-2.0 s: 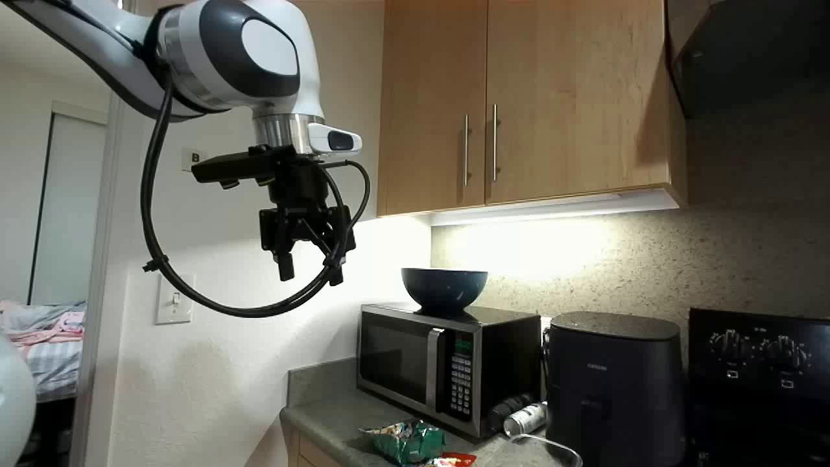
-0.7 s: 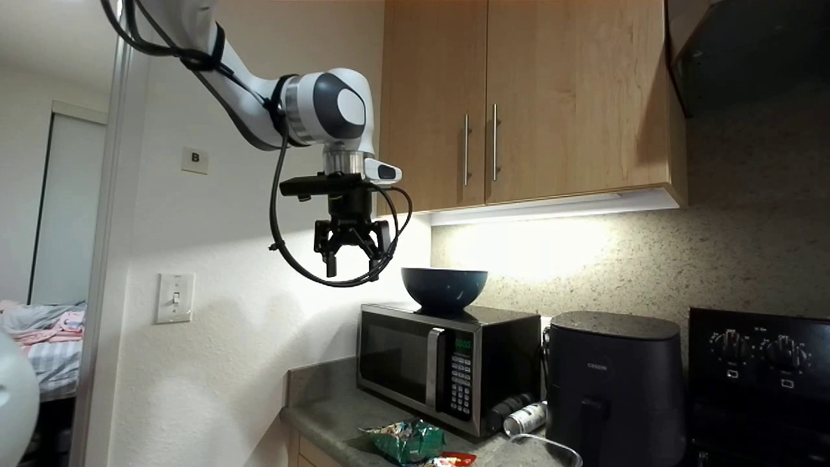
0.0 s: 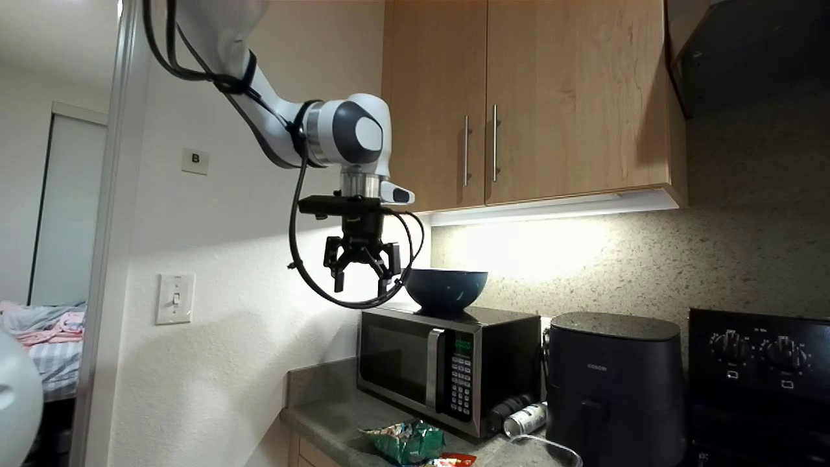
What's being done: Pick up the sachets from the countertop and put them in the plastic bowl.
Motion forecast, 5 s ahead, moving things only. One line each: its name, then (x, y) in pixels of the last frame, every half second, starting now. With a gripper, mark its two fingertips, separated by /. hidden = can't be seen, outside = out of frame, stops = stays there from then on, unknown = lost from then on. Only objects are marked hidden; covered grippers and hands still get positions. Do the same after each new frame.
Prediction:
gripper: (380, 298)/(341, 292) (398, 337)/(359, 327) (400, 341)/(362, 331) (407, 378)/(368, 371) (411, 389)/(372, 384) (412, 410)/(374, 404) (411, 439)/(378, 436) (397, 443)/(383, 441) (393, 442)/(386, 441) (402, 440)/(375, 437) (409, 454)/(370, 449)

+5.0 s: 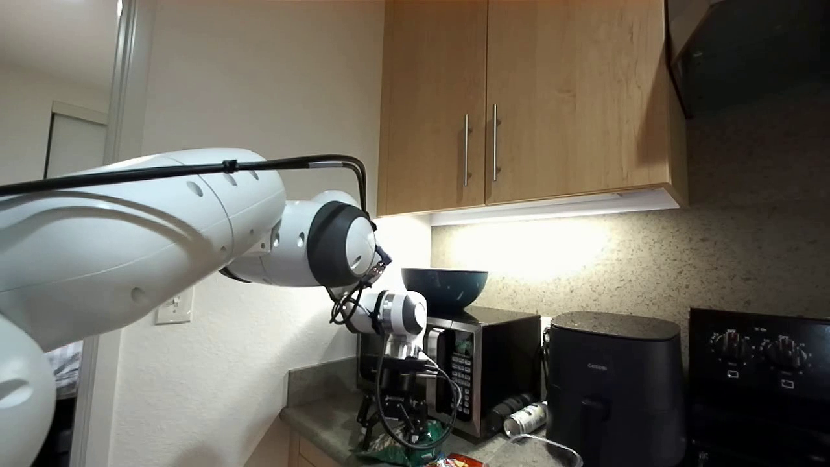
green snack bag: (403, 444) (399, 444) (397, 441) (409, 424) (426, 419) (433, 423) (454, 438) (474, 439) (473, 417) (486, 419) (514, 417)
gripper: (409, 454)/(370, 449) outside/(375, 465) (388, 465)/(378, 464) (385, 445)/(379, 443) (403, 435)/(398, 433) (398, 445)/(393, 442) (417, 456)/(414, 451) (441, 459)/(440, 452) (446, 423)/(446, 416) (450, 430)/(450, 423) (496, 419)/(497, 412)

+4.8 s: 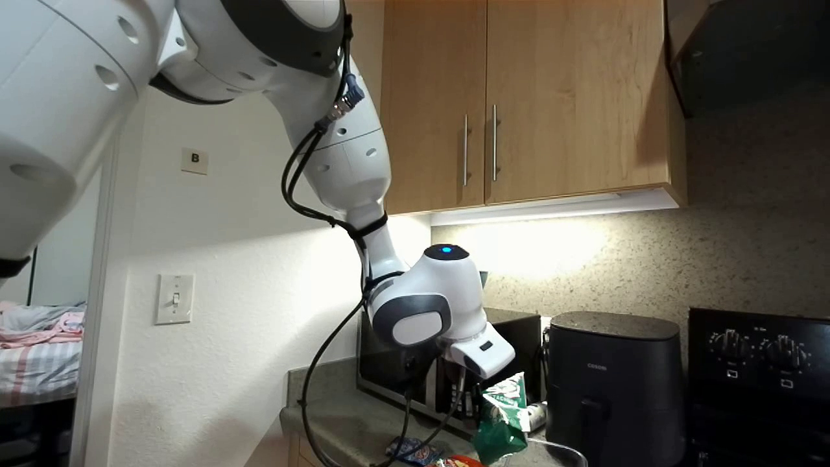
green snack bag: (501, 418) (535, 415) (544, 430) (551, 444) (564, 445) (590, 444) stops
gripper: (475, 426)/(475, 419) (512, 417)/(512, 410) (510, 444)/(511, 437) (514, 459)/(516, 433) (517, 448)/(520, 408) (513, 398)/(515, 359) (500, 404)/(503, 365) (455, 452)/(451, 415) outside/(447, 439) outside/(466, 457) outside/(472, 462)

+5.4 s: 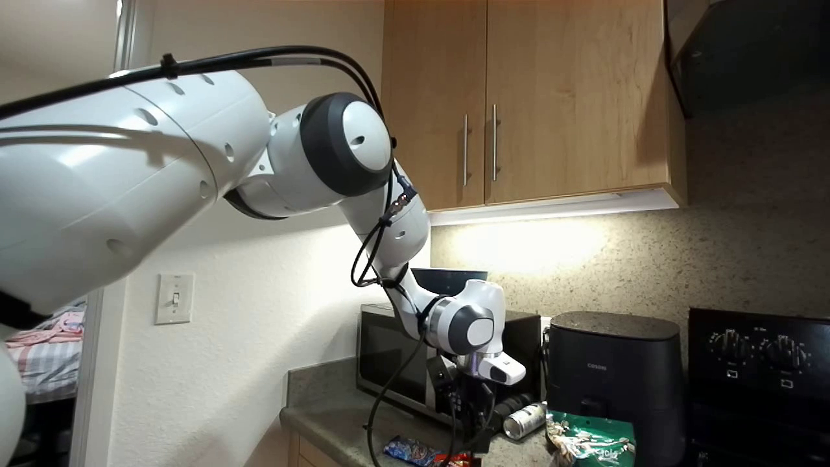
green snack bag: (590, 444) (590, 444) (590, 444) (590, 444) (590, 444) (596, 444) (598, 445) (604, 447) (613, 448) (621, 449) (623, 449)
red sachet: (455, 464) (460, 466) (477, 464) (495, 463) (512, 462) (517, 454) (543, 448) (566, 450) (578, 457) (590, 463) (590, 466)
gripper: (476, 466)/(469, 450) outside/(454, 458) outside outside outside (519, 451)/(519, 451) (533, 446)/(533, 446) (581, 452)/(581, 451) outside outside outside

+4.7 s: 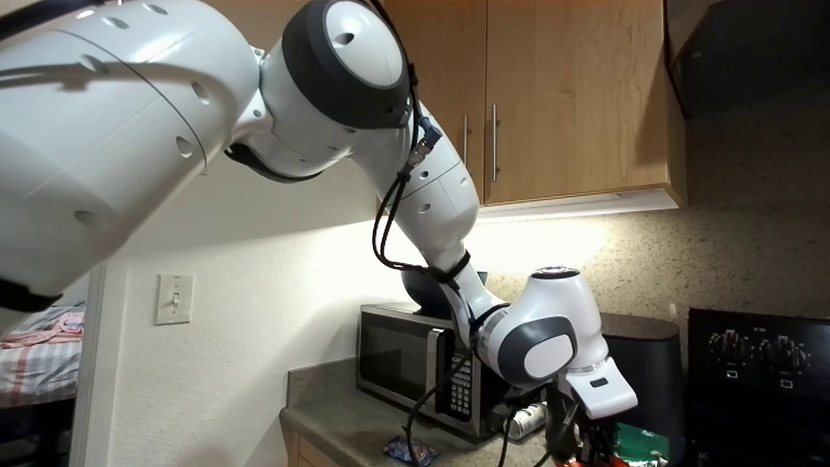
gripper: outside outside outside outside/(611, 449) (595, 454)/(600, 411) (505, 418)/(509, 384) (477, 417)/(480, 386) (434, 425)/(432, 398) (422, 447)/(411, 425) (427, 456)/(413, 436) (433, 452)/(426, 443)

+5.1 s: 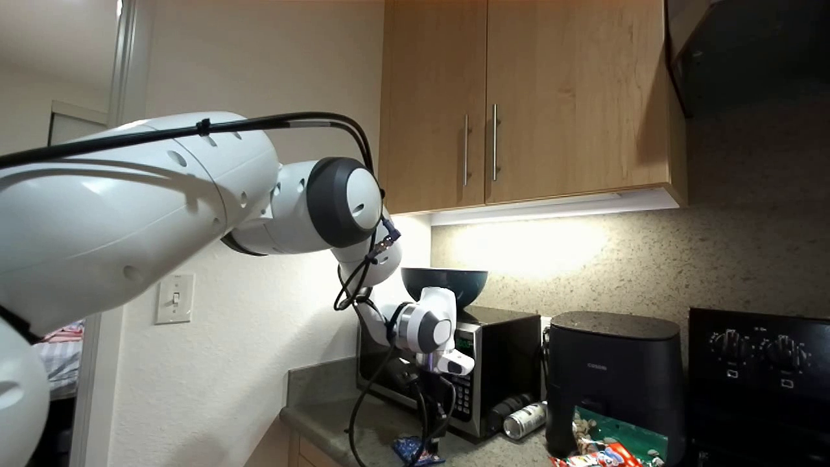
blue sachet: (418, 451) (420, 453) (419, 451) (419, 452) (419, 453) (426, 454) (432, 454) stops
gripper: (434, 452)/(428, 444) (438, 454)/(433, 448) (439, 452)/(427, 436) (424, 456)/(410, 436) (410, 458)/(401, 445) (413, 455)/(412, 453) (421, 459)/(417, 452) (429, 456)/(416, 439) (439, 455)/(425, 432) (438, 462)/(427, 442) (435, 456)/(431, 447)

